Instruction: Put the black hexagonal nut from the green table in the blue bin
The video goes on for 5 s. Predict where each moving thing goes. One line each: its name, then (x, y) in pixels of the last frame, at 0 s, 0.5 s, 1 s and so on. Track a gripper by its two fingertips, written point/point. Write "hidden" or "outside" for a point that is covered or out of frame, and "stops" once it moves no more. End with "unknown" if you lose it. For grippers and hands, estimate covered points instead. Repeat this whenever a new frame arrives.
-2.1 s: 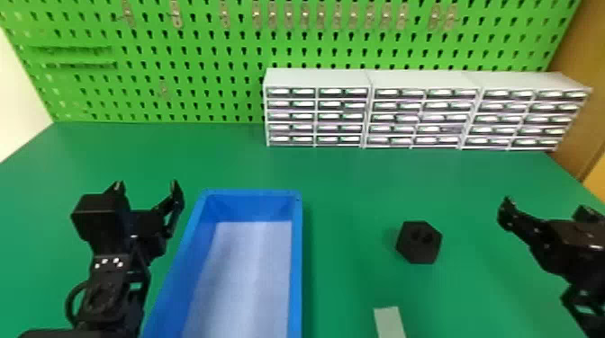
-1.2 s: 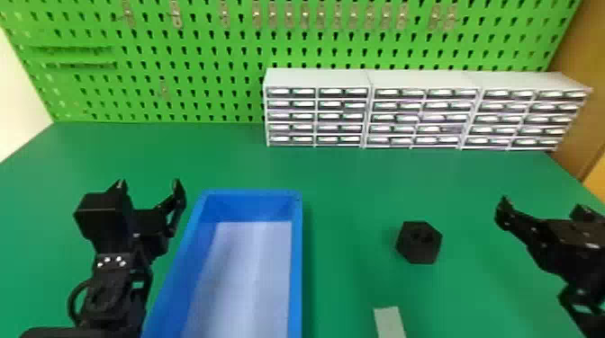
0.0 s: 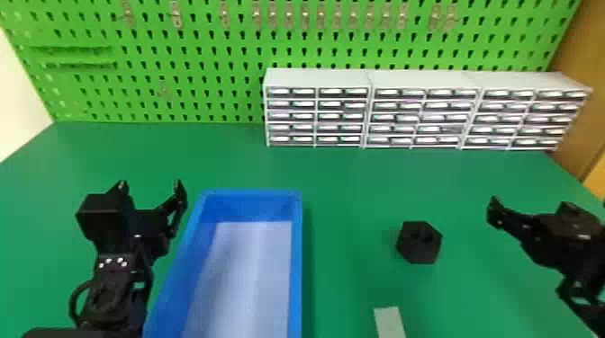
robot's left gripper: (134, 182)/(181, 182) (135, 182)/(182, 182) (136, 180)/(183, 181) (137, 179)/(184, 180) (138, 179)/(185, 180) (138, 178)/(185, 179) (137, 178)/(184, 179) (138, 178)/(185, 179) (140, 177)/(187, 178) (145, 175)/(191, 176) (147, 174)/(193, 175)
robot's right gripper: (493, 198)/(557, 203) (485, 202)/(545, 203) (471, 206)/(526, 203) (461, 219)/(512, 214) (458, 233)/(508, 227) (465, 238)/(517, 234) (465, 241)/(517, 237) (462, 240)/(514, 235) (459, 241)/(510, 236) (447, 239)/(495, 233) (435, 235)/(481, 228)

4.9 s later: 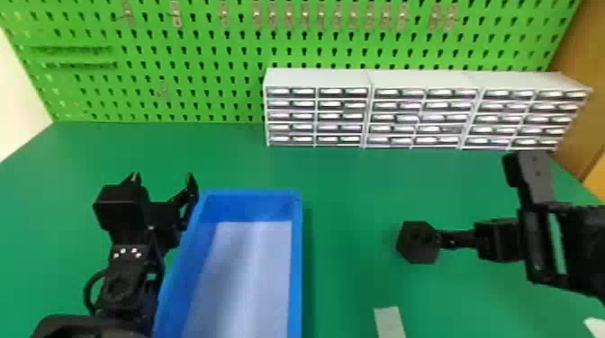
robot's left gripper: (146, 174)/(192, 175) (148, 173)/(194, 175) (150, 172)/(196, 174) (153, 171)/(198, 173) (155, 170)/(200, 172) (157, 168)/(202, 170) stops
robot's right gripper: (437, 234)/(484, 228) (422, 234)/(466, 226) (406, 231)/(447, 222) (397, 235)/(435, 226) (389, 237)/(424, 227) (392, 242)/(427, 231) (389, 247)/(423, 236) (387, 249)/(420, 239) (386, 254)/(408, 247) (394, 258)/(402, 256) (397, 257)/(405, 255)

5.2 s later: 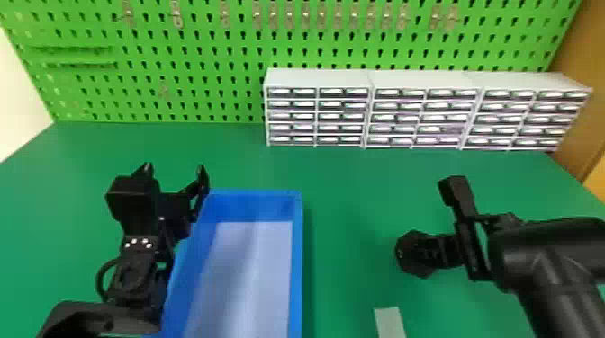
black hexagonal nut: (419, 254) (429, 224) (439, 195) (461, 160) (466, 141) (434, 146) (392, 157) (360, 169) (314, 190) (273, 213) (250, 232)
robot's left gripper: (159, 164)/(204, 167) (159, 164)/(204, 167) (161, 164)/(206, 167) (166, 165)/(211, 168) (169, 165)/(213, 169) (172, 165)/(216, 169) (162, 161)/(207, 164) (140, 154)/(186, 156) (134, 152)/(181, 154) (131, 151)/(178, 152) (130, 150)/(177, 151)
robot's right gripper: (399, 254)/(408, 252) (411, 235)/(419, 234) (420, 201)/(428, 199) (440, 154)/(449, 152) (456, 131)/(466, 131) (412, 138)/(422, 137) (373, 155)/(382, 154) (344, 167)/(352, 164) (294, 192)/(301, 189) (254, 218)/(262, 214) (231, 230)/(239, 226)

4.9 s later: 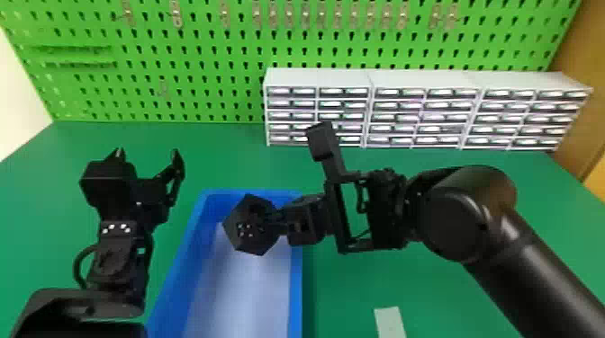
black hexagonal nut: (251, 225) (247, 259) (201, 333) stops
robot's left gripper: (130, 150)/(177, 151) (131, 149)/(178, 151) (132, 150)/(179, 152) (134, 150)/(182, 152) (138, 151)/(185, 153) (141, 152)/(187, 155) (145, 155)/(190, 158) (149, 159)/(194, 161) (151, 157)/(196, 159) (153, 159)/(197, 161) (149, 162)/(194, 163)
robot's right gripper: (235, 228)/(242, 224) (226, 237)/(240, 229) (233, 235)/(264, 218) (263, 210)/(294, 199) (305, 175)/(337, 169) (354, 141)/(392, 136) (408, 118)/(452, 121) (424, 137)/(473, 139) (427, 162)/(478, 163) (432, 177)/(486, 178) (434, 183)/(488, 184)

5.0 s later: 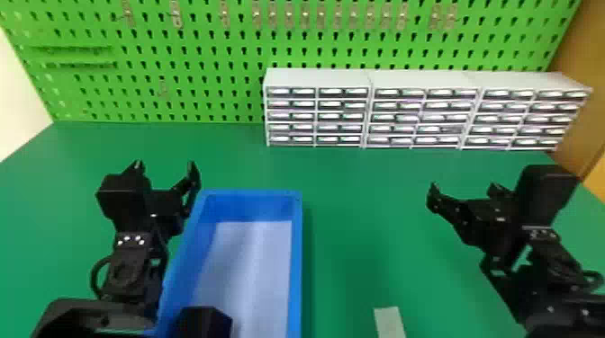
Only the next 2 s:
robot's left gripper: (149, 162)/(194, 163) (141, 164)/(186, 165) (137, 168)/(183, 168) stops

